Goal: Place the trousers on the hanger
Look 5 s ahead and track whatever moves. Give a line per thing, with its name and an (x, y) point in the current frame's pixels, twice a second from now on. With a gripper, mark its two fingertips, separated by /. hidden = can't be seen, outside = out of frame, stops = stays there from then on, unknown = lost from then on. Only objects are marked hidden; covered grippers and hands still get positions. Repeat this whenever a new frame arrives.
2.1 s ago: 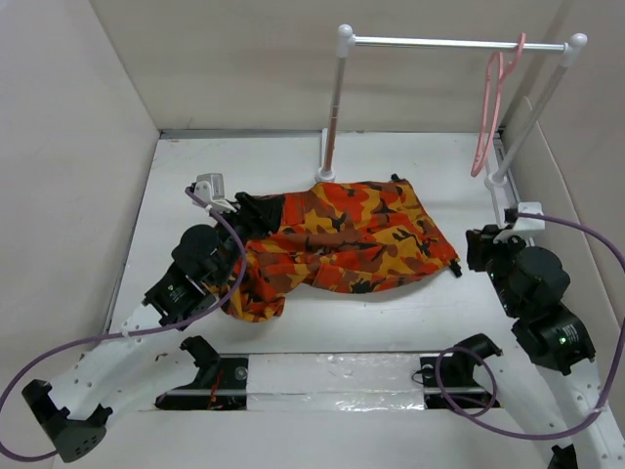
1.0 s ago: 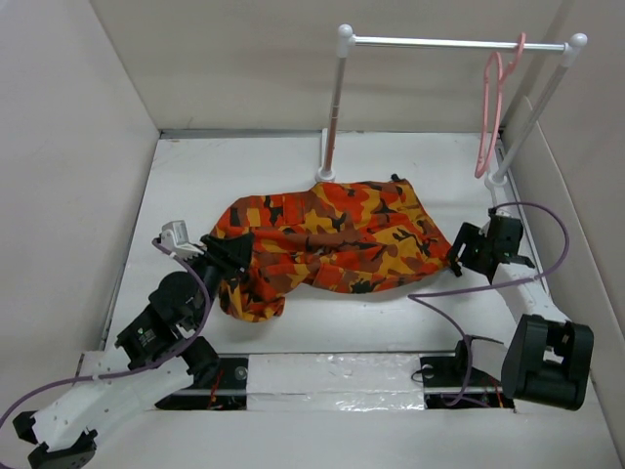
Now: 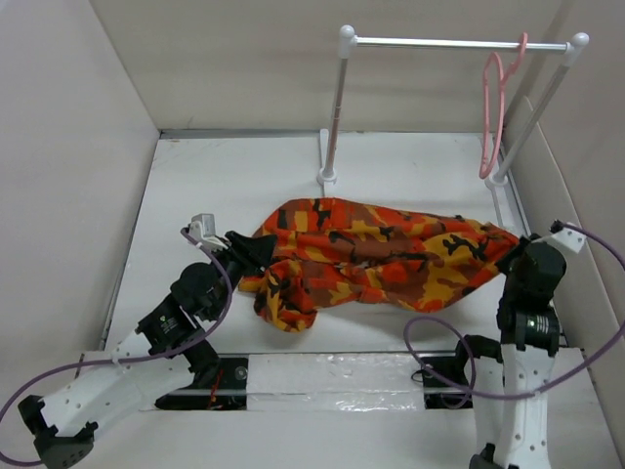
orange camouflage trousers: (372, 259) (384, 270) (387, 271) (386, 268) (378, 262) (368, 262) (366, 262) (366, 262) (366, 261) (363, 258) (350, 257)
robot's left gripper: (267, 237)/(276, 235) (260, 240)/(279, 234) (247, 259)/(260, 251) (259, 247)/(262, 245) (240, 167)/(243, 165) (295, 228)/(320, 230) (191, 199)/(201, 186) (193, 214)/(201, 202) (202, 203)/(203, 201) (175, 116)/(177, 114) (156, 233)/(164, 218)
robot's right gripper: (516, 247)/(516, 247) (500, 232)/(517, 237) (375, 249)/(389, 238) (359, 252)/(359, 252) (360, 270)/(361, 269) (367, 267)/(367, 267) (364, 263)/(364, 263) (366, 262)/(366, 262) (366, 262)/(366, 262) (366, 263)/(366, 263) (370, 260)/(370, 260)

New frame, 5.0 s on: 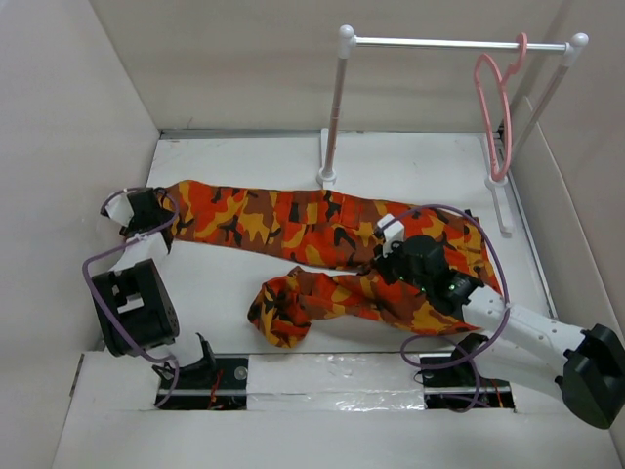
robot's left gripper: (156, 233)/(164, 218) (225, 162)/(230, 158) (327, 233)/(344, 233) (296, 231)/(312, 231) (269, 225)/(284, 222) (229, 205)/(244, 192) (200, 203)/(215, 186) (185, 197)/(198, 184) (202, 169)/(204, 168) (259, 176)/(269, 170) (240, 238)/(250, 233)
robot's right gripper: (370, 260)/(370, 260) (408, 237)/(408, 237) (477, 241)/(495, 249) (470, 235)/(485, 243) (483, 230)/(483, 230) (494, 221)/(494, 221) (496, 212)/(496, 212) (495, 211)/(495, 211) (495, 211)/(495, 211) (457, 199)/(466, 202) (330, 238)/(332, 234)

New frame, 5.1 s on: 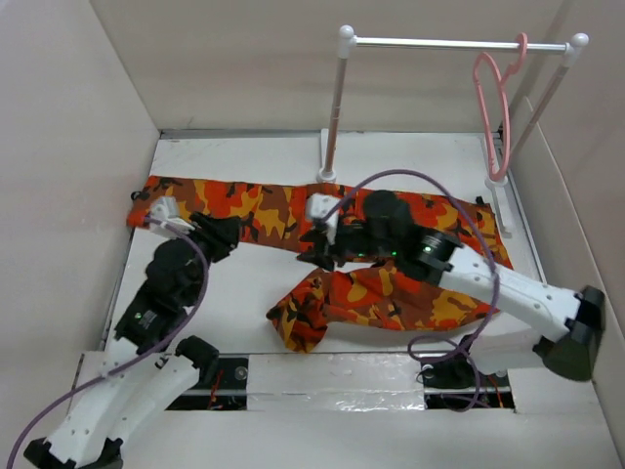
robot's left gripper: (227, 223)/(237, 217) (149, 216)/(160, 211) (147, 226)/(160, 221) (153, 226)/(166, 221) (159, 222)/(173, 215) (154, 207)/(169, 200) (195, 211)/(211, 204) (252, 249)/(266, 243) (282, 279)/(297, 273) (278, 298)/(290, 290) (288, 288)/(290, 286)
robot's right gripper: (297, 254)/(300, 240) (252, 306)/(247, 287) (261, 317)/(254, 300) (269, 317)/(266, 309) (264, 274)/(264, 274) (266, 203)/(266, 203) (272, 224)/(272, 224) (363, 257)/(363, 257) (377, 253)/(380, 251) (374, 256)/(383, 246) (366, 260)/(376, 250)

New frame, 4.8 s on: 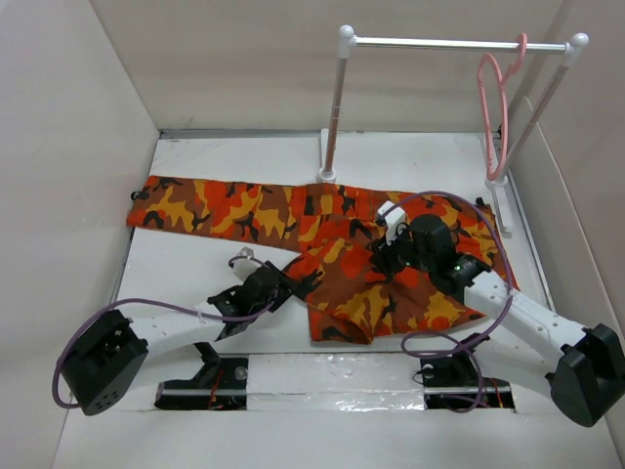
orange camouflage trousers: (353, 251) (351, 250) (342, 250) (340, 253) (340, 254) (340, 254) (339, 252) (332, 244) (325, 229) (320, 220) (318, 217)
robot's left gripper: (287, 291)/(297, 283) (273, 259)/(275, 257) (200, 223)/(203, 222) (176, 232)/(179, 230) (171, 234)/(174, 233) (169, 232)/(172, 231) (174, 227)/(178, 225) (165, 201)/(169, 199) (129, 188)/(131, 186) (122, 195)/(124, 193) (125, 174)/(127, 172)
robot's right gripper: (368, 259)/(377, 248) (385, 250)/(385, 250) (464, 253)/(474, 256) (517, 291)/(525, 301) (516, 298)/(524, 309) (512, 295)/(516, 300) (525, 281)/(525, 281) (520, 241)/(520, 241) (517, 223)/(517, 223) (506, 198)/(506, 198) (494, 193)/(494, 193)

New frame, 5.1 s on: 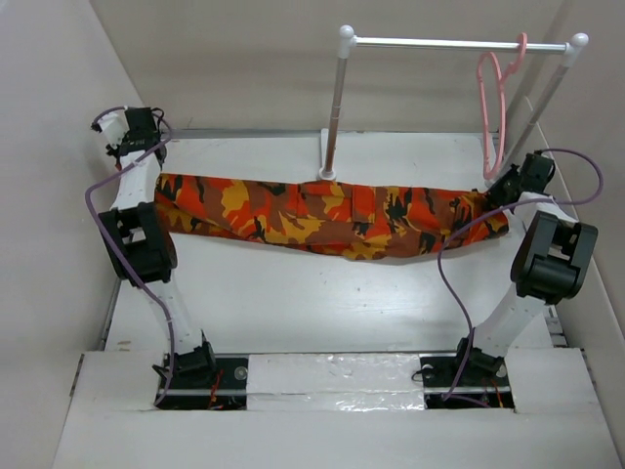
orange camouflage trousers: (317, 216) (317, 217) (315, 216) (313, 218) (317, 216) (318, 217) (316, 215) (319, 217) (340, 246) (339, 256) (339, 257)
robot's left gripper: (129, 171)/(131, 169) (134, 168)/(136, 166) (102, 165)/(105, 162) (117, 178)/(119, 176) (115, 171)/(129, 160) (155, 196)/(160, 192) (160, 231)/(170, 220) (165, 227)/(168, 223) (170, 230)/(172, 228) (144, 238)/(158, 221) (161, 210)/(163, 207)
robot's right gripper: (493, 191)/(493, 191) (492, 181)/(510, 196) (467, 193)/(488, 204) (466, 188)/(487, 197) (477, 186)/(477, 186) (487, 226)/(501, 236) (471, 225)/(477, 231) (489, 228)/(489, 228) (517, 282)/(517, 282) (493, 253)/(510, 264) (364, 245)/(364, 245)

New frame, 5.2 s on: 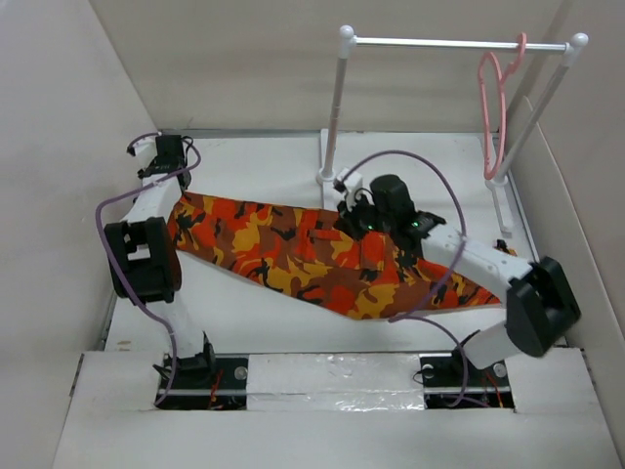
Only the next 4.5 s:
robot's left gripper: (162, 197)/(168, 192) (157, 205)/(168, 199) (162, 213)/(165, 211) (156, 211)/(158, 210) (147, 198)/(152, 194) (163, 197)/(179, 188) (167, 196)/(169, 194) (135, 192)/(137, 190) (144, 194)/(146, 193) (140, 195)/(159, 184)
robot's right gripper: (332, 225)/(332, 225) (306, 231)/(310, 224) (305, 232)/(306, 231) (307, 226)/(307, 226) (310, 216)/(310, 216) (310, 219)/(310, 219) (310, 220)/(310, 220) (311, 213)/(311, 213) (308, 201)/(308, 201) (316, 201)/(325, 192)

